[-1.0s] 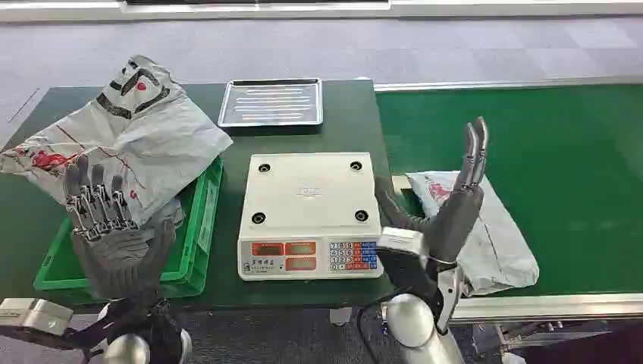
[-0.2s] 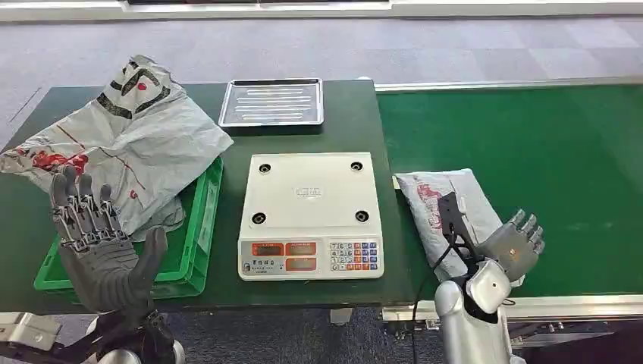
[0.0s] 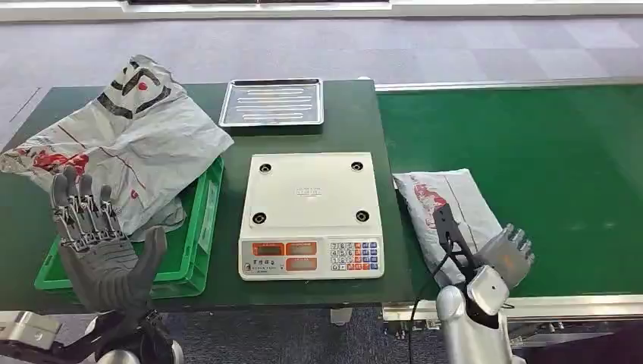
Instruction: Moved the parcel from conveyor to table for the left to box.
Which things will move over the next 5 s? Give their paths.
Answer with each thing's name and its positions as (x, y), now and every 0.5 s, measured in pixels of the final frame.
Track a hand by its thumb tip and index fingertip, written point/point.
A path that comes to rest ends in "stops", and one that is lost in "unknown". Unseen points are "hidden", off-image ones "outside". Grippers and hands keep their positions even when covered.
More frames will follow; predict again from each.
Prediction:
small grey parcel with red print: (454, 229) (452, 231) (447, 233) (466, 232) (517, 222) (548, 203) (447, 173) (354, 172) (349, 168) (339, 172) (335, 172)
left robot hand: (158, 229)/(106, 187) (156, 228)/(104, 186) (153, 226)/(100, 185) (149, 223)/(95, 183) (141, 217)/(90, 180) (142, 213)/(94, 178) (160, 207)/(116, 171) (178, 203)/(135, 165) (176, 204)/(132, 164) (177, 206)/(131, 166) (178, 210)/(125, 169)
right robot hand: (467, 255)/(509, 226) (445, 265)/(467, 241) (433, 268)/(446, 251) (465, 248)/(479, 236) (549, 193)/(565, 187) (615, 151)/(633, 152) (434, 113)/(454, 107) (332, 110)/(341, 95) (328, 113)/(341, 92) (328, 129)/(346, 97) (353, 105)/(421, 41)

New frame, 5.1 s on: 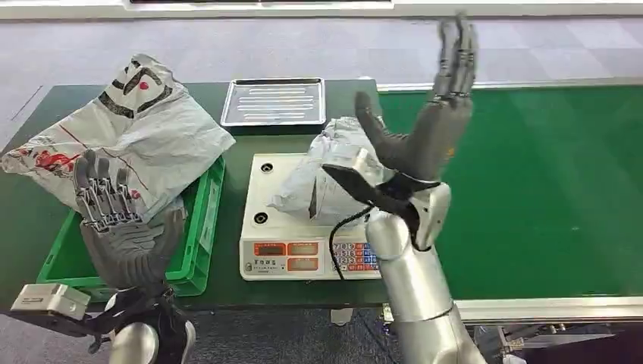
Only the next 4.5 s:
small grey parcel with red print: (335, 172) (336, 172) (336, 172) (335, 171) (334, 169) (319, 153) (150, 101) (76, 122) (121, 158) (161, 179)
large grey mailer bag with black and red print: (126, 148) (126, 148) (126, 148) (126, 148) (126, 148) (126, 148) (126, 148) (130, 157) (143, 151) (153, 145)
left robot hand: (178, 211)/(123, 170) (292, 181)/(266, 104) (328, 206)/(356, 152) (331, 218)/(357, 181) (333, 219)/(349, 200) (326, 187)/(332, 164) (145, 80)/(127, 54) (38, 98)/(17, 77) (100, 159)/(77, 134) (159, 196)/(134, 168)
right robot hand: (361, 95)/(445, 22) outside outside outside outside outside outside outside outside (589, 141)/(641, 201)

